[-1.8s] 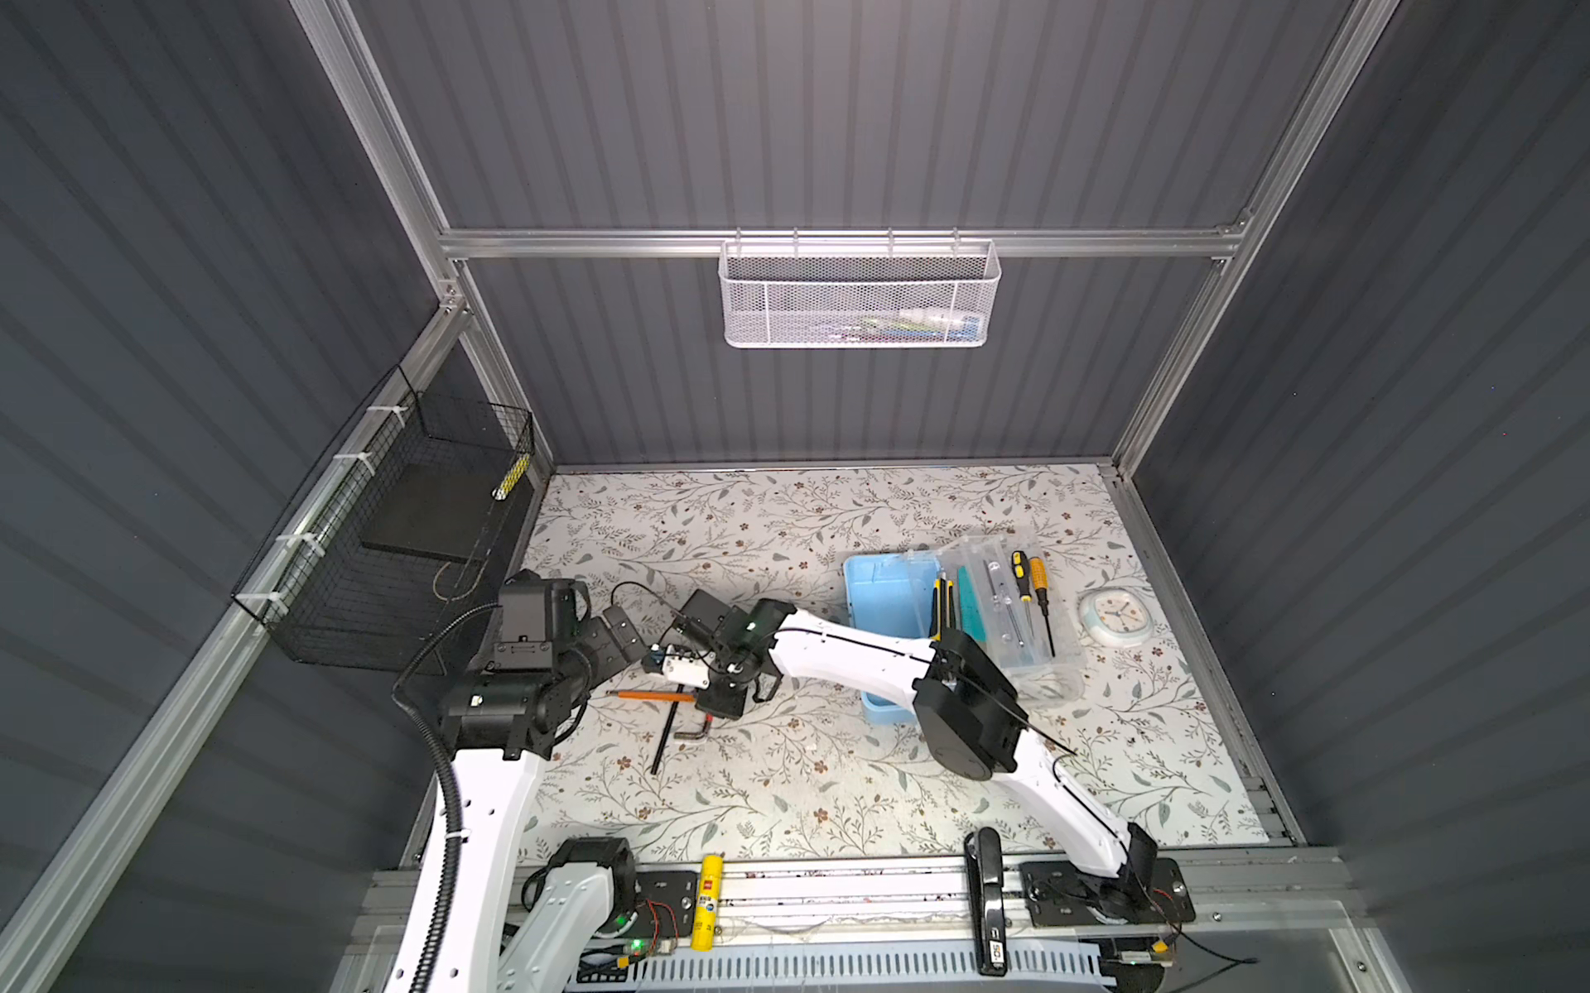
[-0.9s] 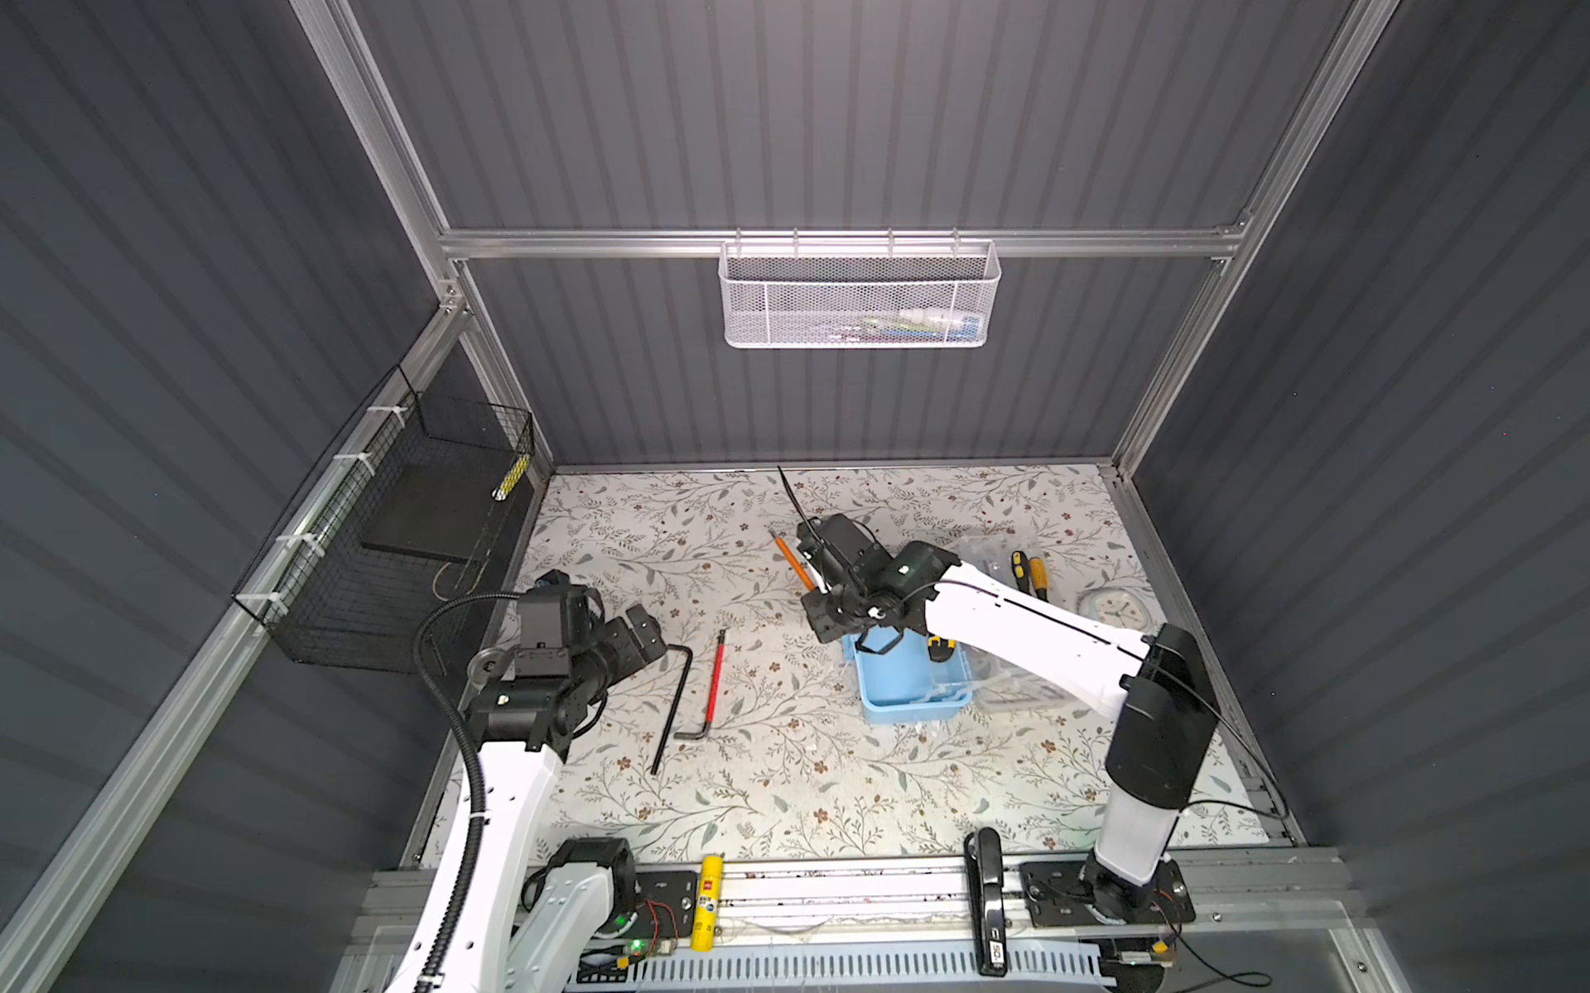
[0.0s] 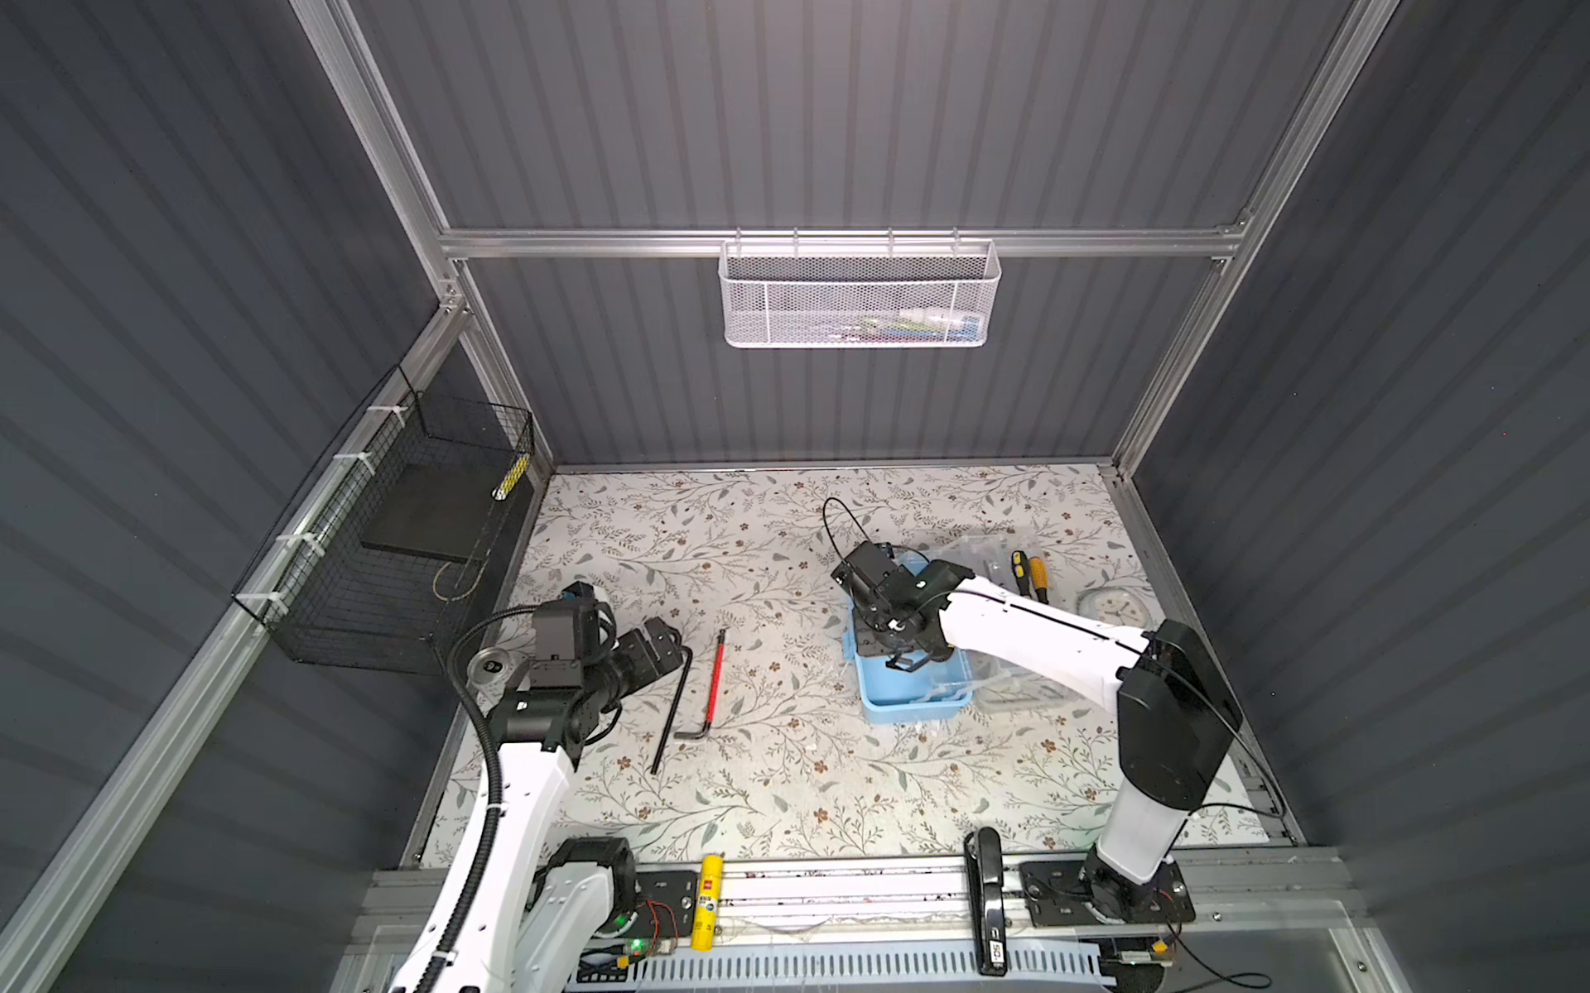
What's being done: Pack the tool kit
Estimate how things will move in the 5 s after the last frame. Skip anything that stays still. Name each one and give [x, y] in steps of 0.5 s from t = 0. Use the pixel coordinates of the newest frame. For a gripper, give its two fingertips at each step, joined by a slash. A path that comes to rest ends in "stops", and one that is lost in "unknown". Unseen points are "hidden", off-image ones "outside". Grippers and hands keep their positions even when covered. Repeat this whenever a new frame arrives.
right gripper: [870, 645]/[882, 643] [864, 653]/[877, 650] [862, 655]/[874, 653] [858, 654]/[881, 652] [851, 637]/[878, 634] [768, 659]/[793, 652] [703, 683]/[728, 680] [703, 690]/[725, 690] [711, 695]/[723, 695] [722, 690]/[734, 686] [733, 685]/[745, 678]

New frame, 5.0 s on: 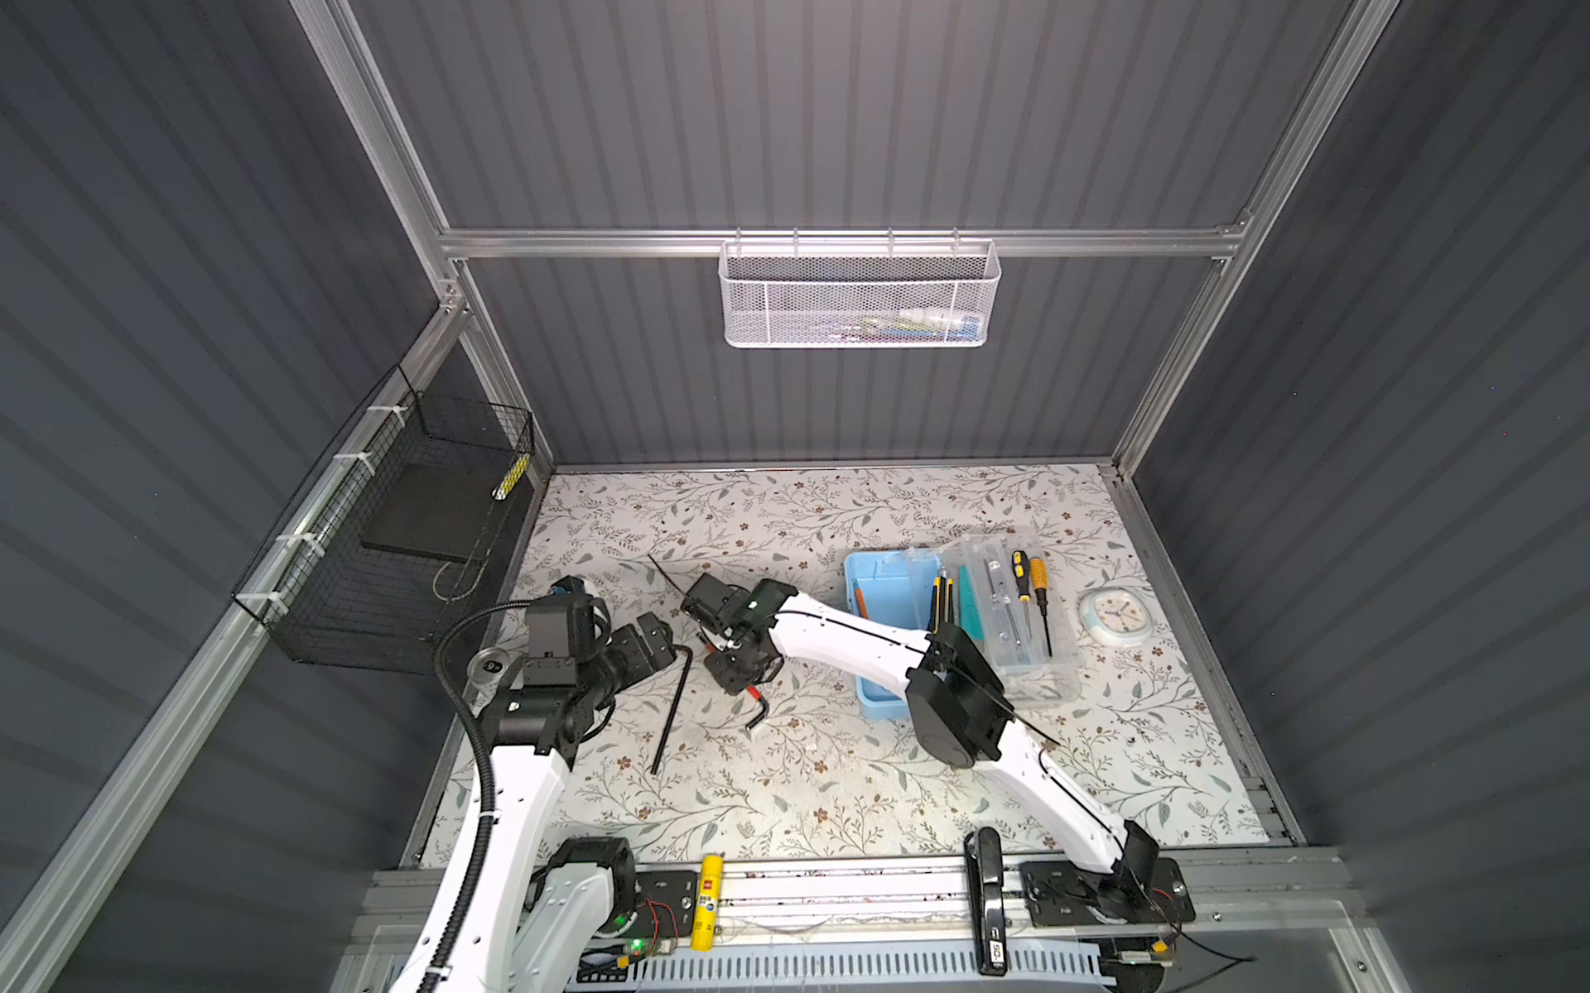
red hex key: [740, 680] [769, 651] [826, 629] [884, 613] [893, 627] stops
left gripper: [656, 616]/[676, 658] [656, 616]/[676, 658] [656, 614]/[676, 657] [656, 613]/[676, 655] [656, 613]/[676, 655] [656, 613]/[676, 655] [660, 618]/[679, 660] [679, 640]/[697, 680] [699, 663]/[715, 701] [724, 661]/[739, 699] [769, 640]/[779, 681]
right gripper: [733, 685]/[745, 678] [764, 658]/[776, 651] [820, 635]/[833, 629] [876, 618]/[888, 613] [883, 632]/[896, 627] [877, 639]/[893, 633] [867, 641]/[895, 631] [857, 631]/[884, 622] [847, 620]/[874, 613] [839, 619]/[866, 611] [821, 622]/[848, 615]

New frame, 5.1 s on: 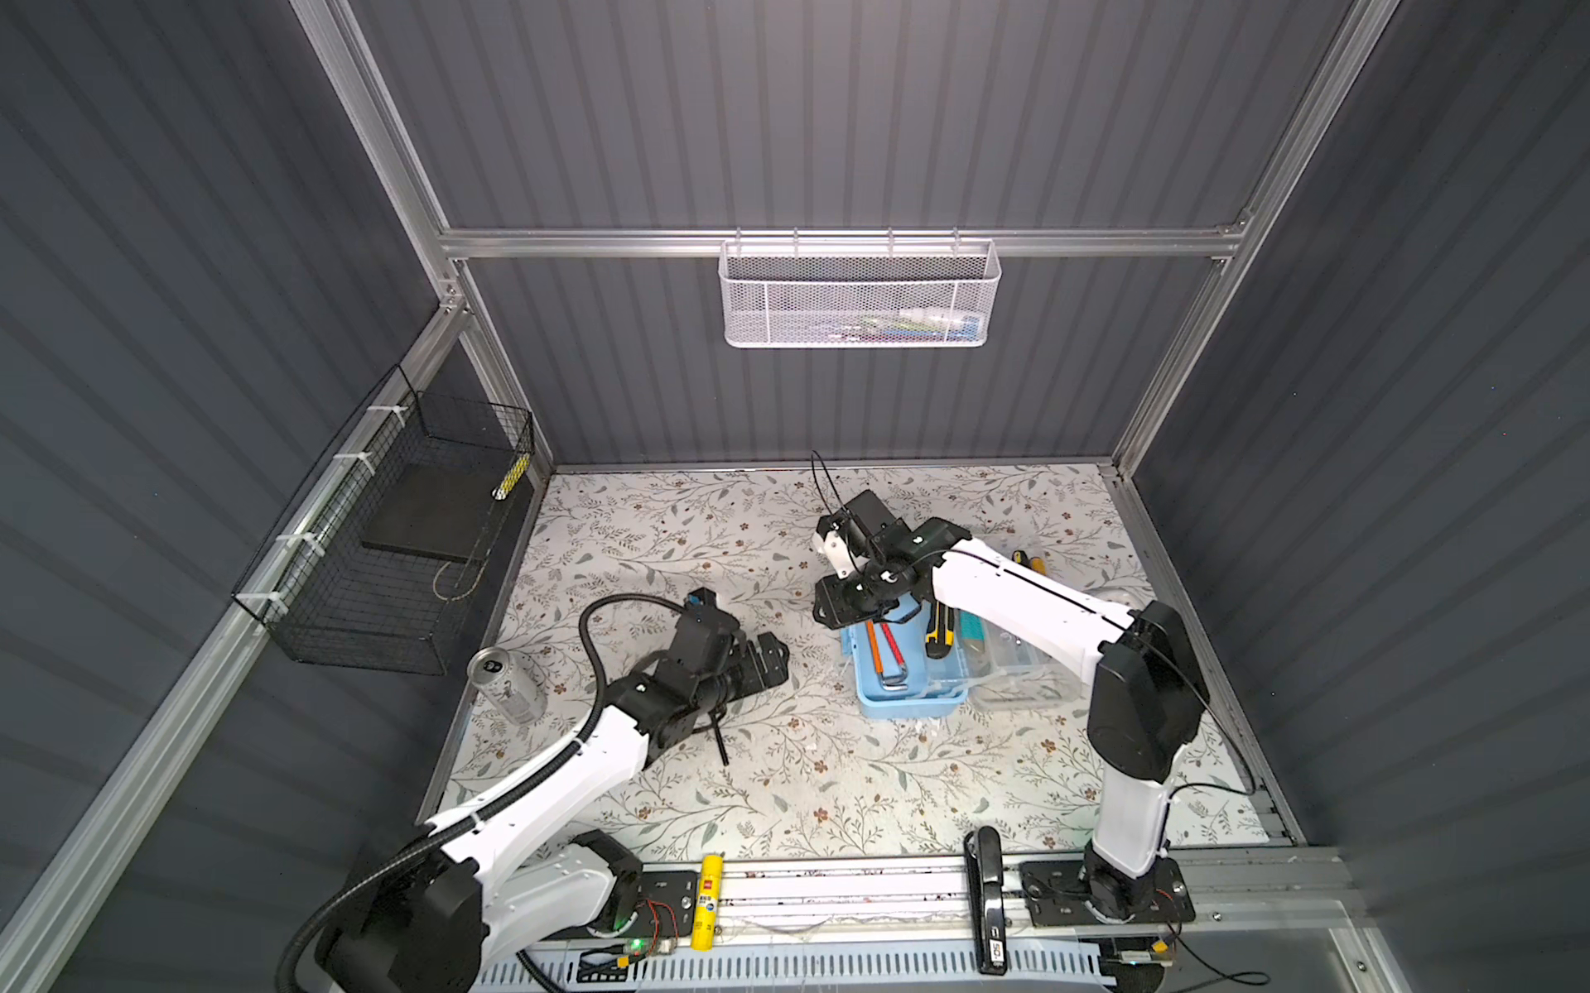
black hex key: [708, 703] [708, 703] [708, 703] [708, 703] [715, 693] [724, 684] [763, 656] [821, 616] [862, 613] [895, 620] [897, 628]
left gripper: [778, 636]/[788, 678] [721, 627]/[734, 672] [663, 618]/[681, 665] [663, 621]/[681, 670] [661, 628]/[678, 675] [663, 628]/[681, 675] [670, 626]/[687, 674] [681, 624]/[698, 671] stops
right gripper: [817, 623]/[845, 616] [759, 660]/[786, 654] [701, 698]/[728, 693] [701, 708]/[723, 700] [713, 708]/[728, 698] [727, 701]/[739, 689] [764, 671]/[776, 663] [819, 631]/[831, 626] [858, 624]/[871, 621] [890, 628]/[902, 625] [892, 636]/[904, 634]

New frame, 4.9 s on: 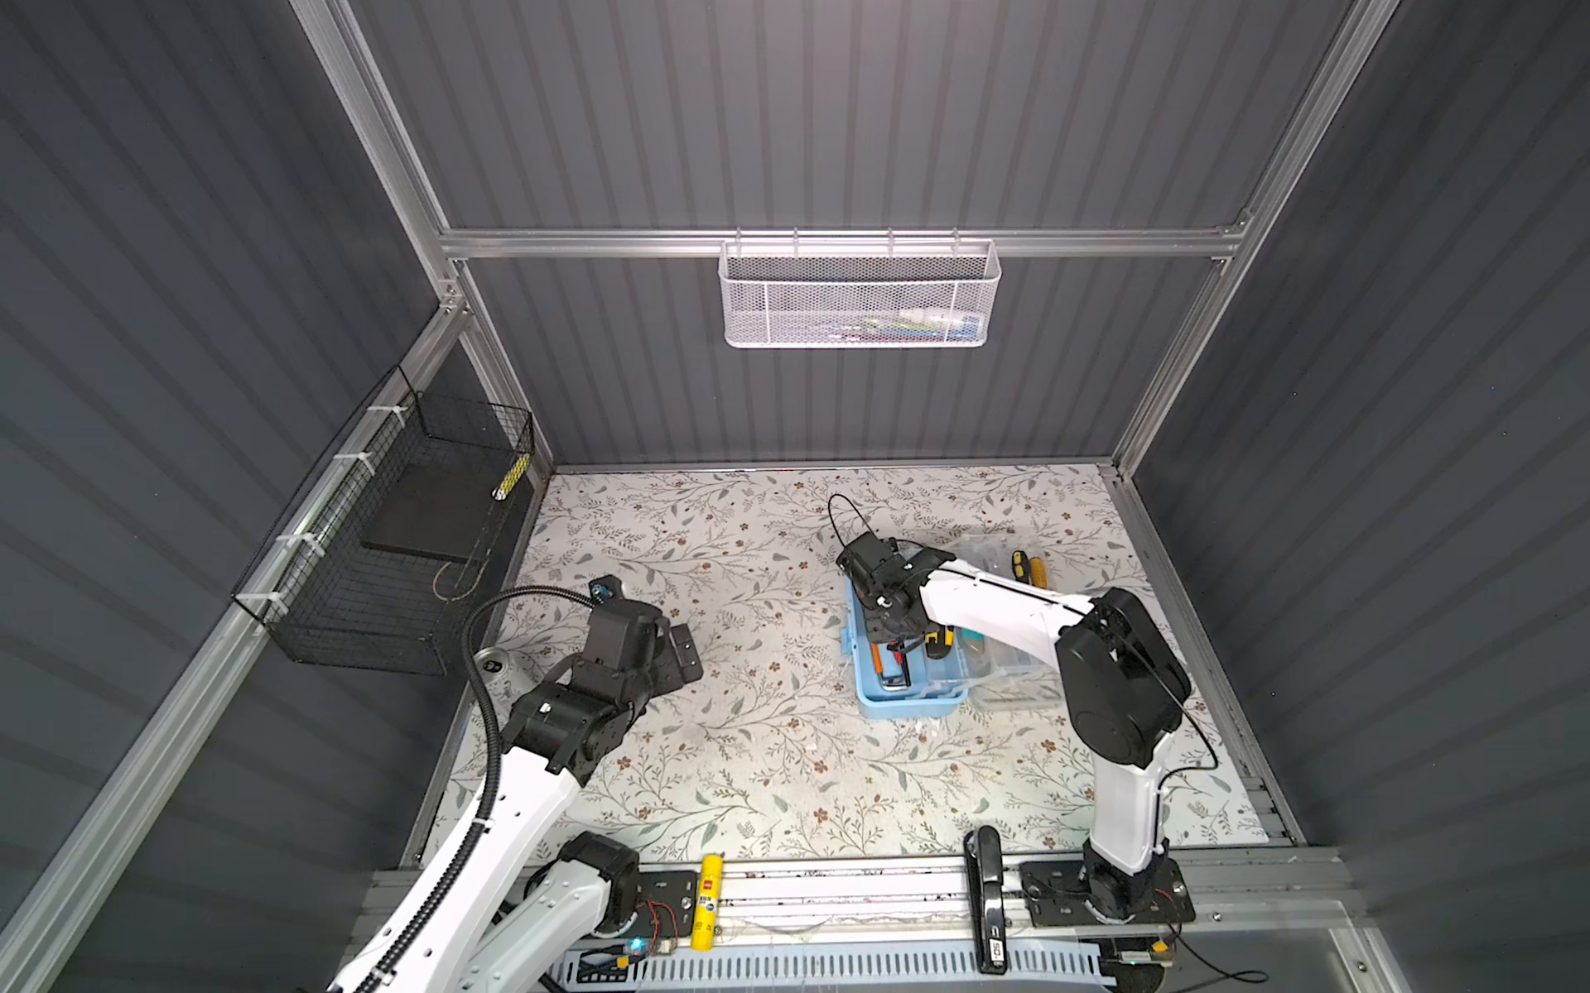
orange hex key: [870, 638] [870, 638] [870, 638] [870, 638] [870, 638] [870, 638] [869, 639] [860, 643] [829, 645] stops
red hex key: [887, 636] [887, 636] [887, 636] [887, 636] [887, 636] [887, 636] [885, 636] [872, 637] [844, 643] stops
black hex key: [897, 628] [897, 628] [897, 628] [899, 628] [899, 628] [899, 628] [898, 628] [885, 630] [856, 636] stops
blue toolbox with clear lid: [957, 628] [957, 628] [957, 628] [957, 628] [957, 628] [957, 628] [955, 628] [943, 630] [916, 636] stops
left gripper: [688, 626]/[703, 675] [688, 626]/[703, 675] [699, 626]/[712, 677] [711, 623]/[722, 673] [763, 599]/[766, 647] [854, 587]/[854, 631] [869, 592]/[867, 632] [853, 600]/[848, 639] [820, 605]/[813, 643] [783, 589]/[779, 628] [790, 592]/[788, 632]
right gripper: [892, 636]/[904, 633] [892, 638]/[904, 636] [890, 638]/[906, 636] [883, 636]/[911, 629] [904, 608]/[929, 602] [987, 586]/[990, 623] [1028, 597]/[1032, 630] [1022, 592]/[1029, 619] [1031, 602]/[1041, 623] [1021, 620]/[1031, 633] [1014, 620]/[1022, 634]

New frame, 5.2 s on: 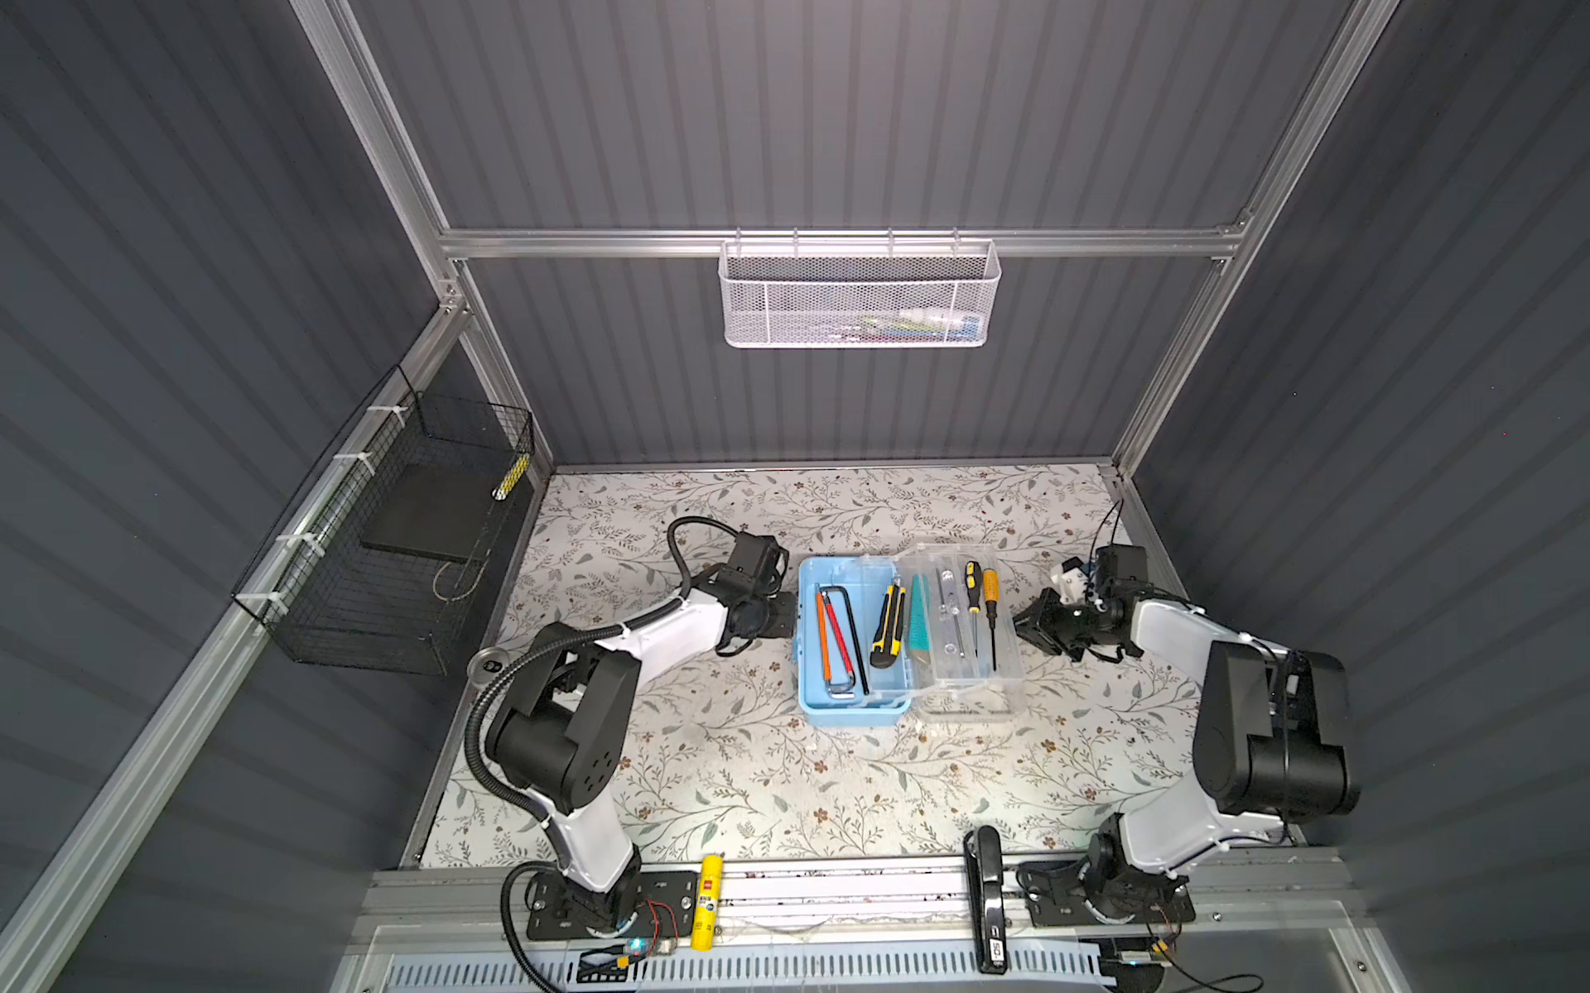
right gripper: [1011, 618]/[1019, 633] [1014, 618]/[1019, 636] [1014, 618]/[1019, 636] [1009, 616]/[1016, 633] [1019, 614]/[1027, 628] [1021, 619]/[1029, 632] [1014, 625]/[1021, 640] [1008, 616]/[1014, 633] [1000, 605]/[1005, 618] [996, 600]/[1002, 612] [972, 591]/[978, 604]

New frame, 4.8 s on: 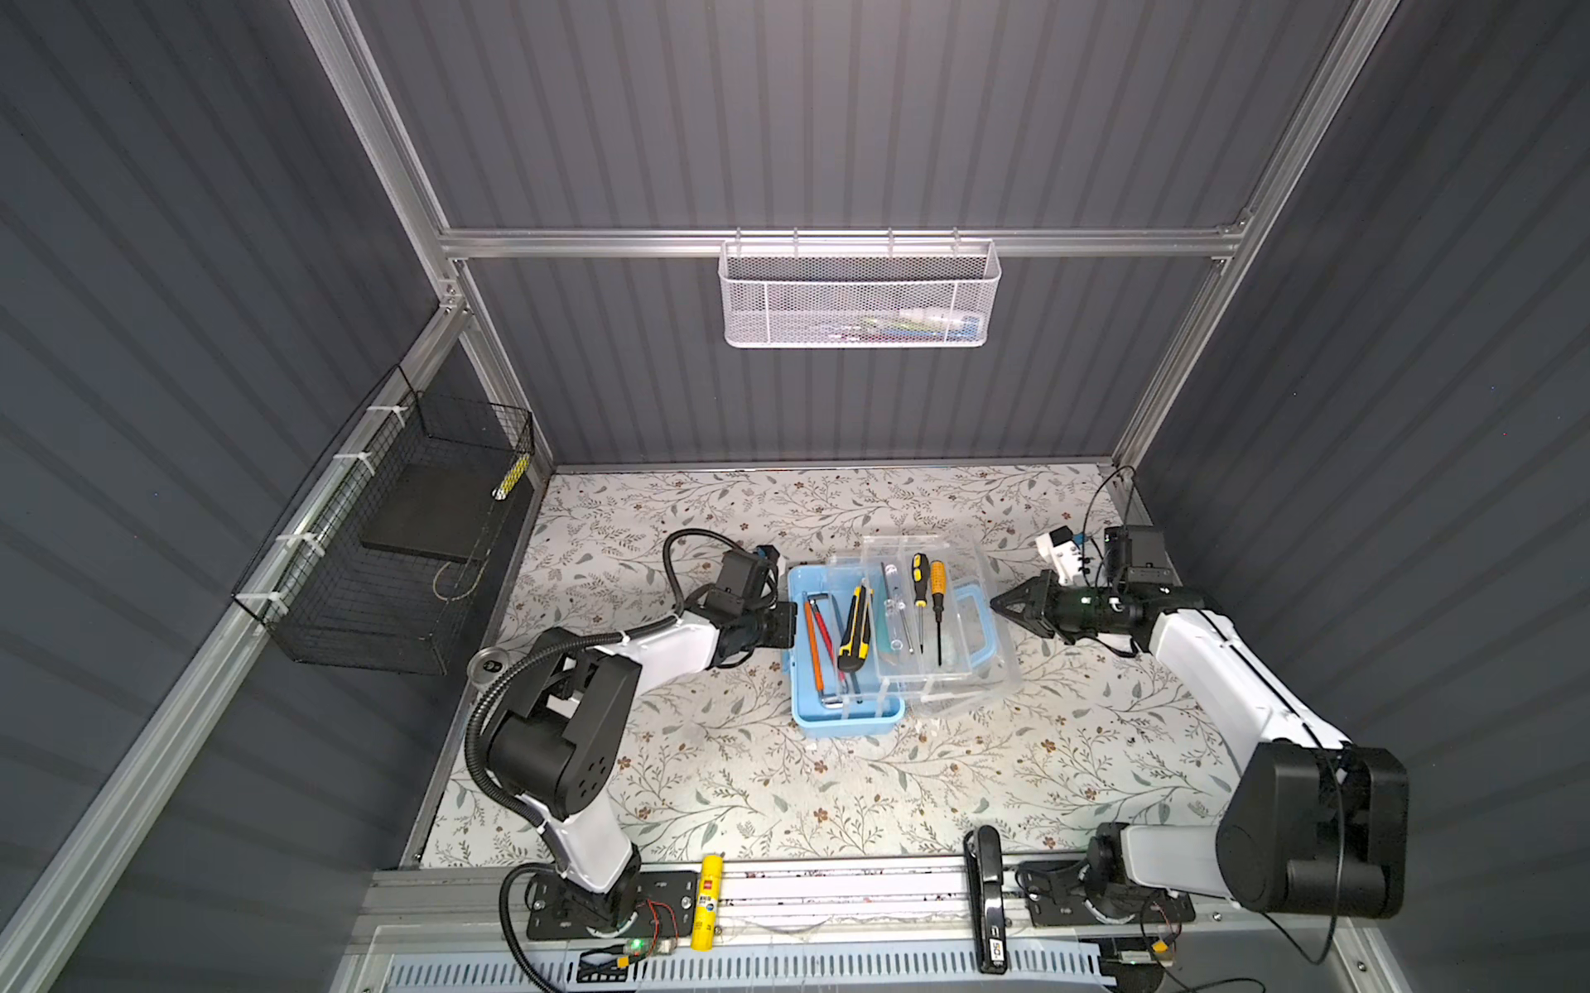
blue toolbox with clear lid: [899, 636] [887, 633] [867, 636] [862, 638] [842, 645] [842, 645] [843, 646] [851, 648] [857, 652] stops
left gripper: [798, 606]/[792, 645] [788, 613]/[785, 653] [780, 621]/[778, 663] [775, 628]/[773, 670] [777, 620]/[770, 663] [790, 608]/[779, 647] [820, 639]/[803, 677] [824, 650]/[807, 690] [820, 666]/[804, 709] [815, 682]/[801, 727] [812, 690]/[800, 737]
right gripper: [989, 598]/[996, 611] [947, 581]/[951, 593] [892, 578]/[899, 591] [852, 583]/[860, 596] [848, 598]/[857, 612] [855, 590]/[868, 608] [859, 615]/[874, 634] stops

